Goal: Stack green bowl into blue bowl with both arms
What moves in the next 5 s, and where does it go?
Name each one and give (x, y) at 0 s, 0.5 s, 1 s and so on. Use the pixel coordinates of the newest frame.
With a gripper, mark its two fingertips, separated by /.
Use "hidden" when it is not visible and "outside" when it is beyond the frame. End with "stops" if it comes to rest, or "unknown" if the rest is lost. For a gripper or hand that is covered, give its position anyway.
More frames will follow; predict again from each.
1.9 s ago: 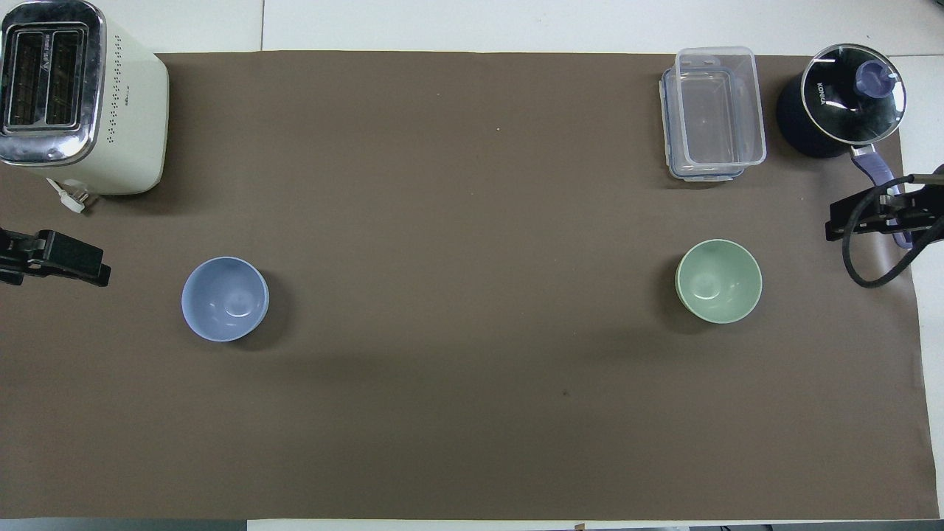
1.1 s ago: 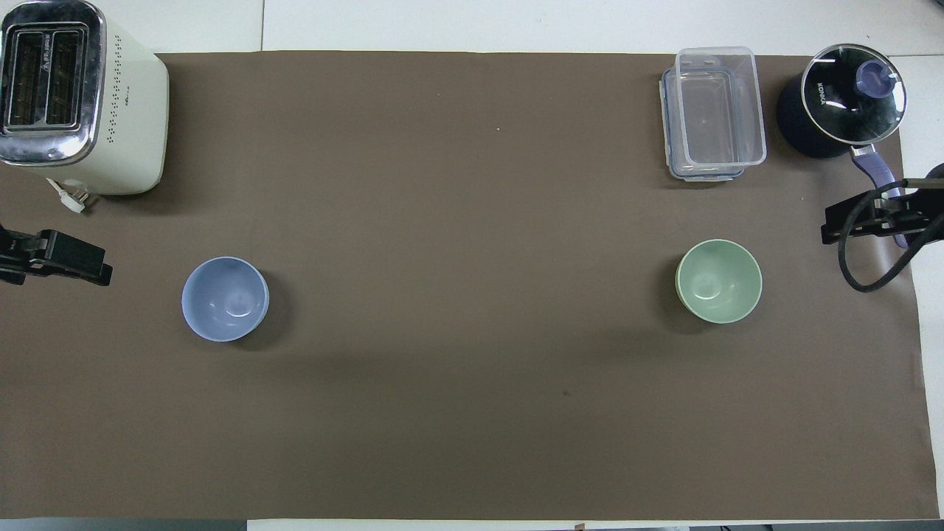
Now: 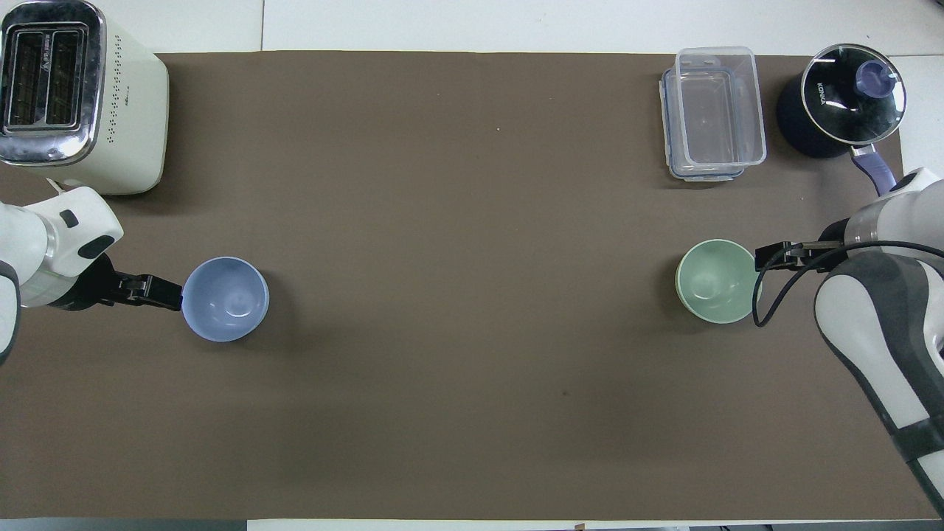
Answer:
blue bowl: (226, 299) (226, 299) (226, 299) (230, 313) (311, 286) (408, 312) (422, 319) stops
green bowl: (718, 280) (718, 280) (718, 280) (718, 274) (712, 249) (692, 241) (691, 243) (671, 246) (571, 251) (468, 274) (433, 309)
robot's left gripper: (185, 305)/(127, 300) (205, 306)/(154, 301) (211, 311)/(167, 305) (199, 309)/(190, 308) (254, 279)/(251, 278) (376, 305)/(373, 305) (390, 315)/(387, 314) (400, 316)/(369, 311) (240, 253)/(175, 250) (143, 244)/(67, 241) (115, 257)/(31, 252)
robot's right gripper: (793, 268)/(744, 266) (771, 271)/(729, 272) (754, 277)/(734, 277) (751, 274)/(748, 274) (750, 242)/(747, 242) (729, 237)/(726, 237) (729, 240)/(726, 241) (725, 241)/(722, 241) (599, 249)/(596, 249) (493, 293)/(490, 293) (472, 314)/(469, 314)

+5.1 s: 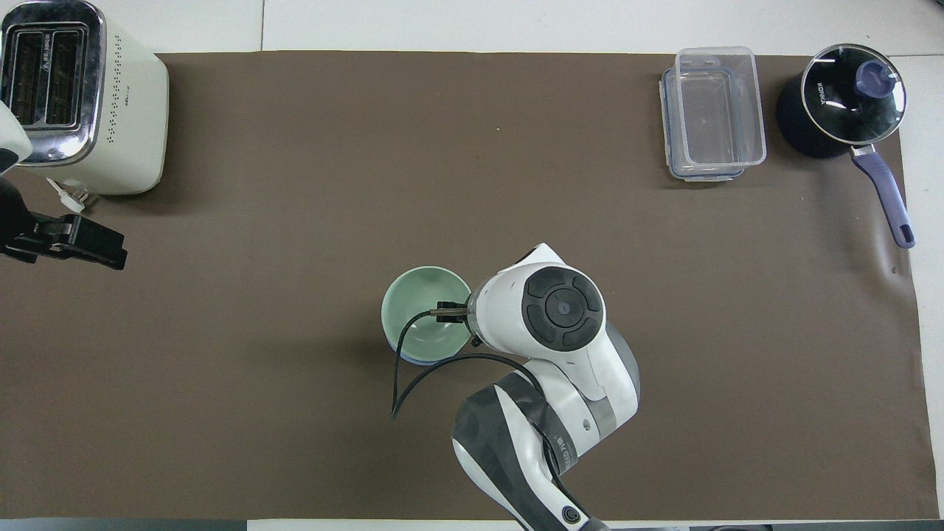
robot's left gripper: (116, 256)/(33, 251) (122, 252)/(40, 248) (134, 256)/(55, 252) (135, 254)/(57, 252) (130, 257)/(50, 254) stops
robot's right gripper: (470, 317)/(467, 317) (473, 321)/(470, 320) (471, 316)/(468, 316) (461, 319)/(458, 319) (463, 321)/(460, 321) (465, 322)/(462, 322) (474, 322)/(454, 322) (524, 279)/(489, 275) (724, 218)/(652, 216) (872, 229)/(786, 231) (890, 239)/(806, 241)

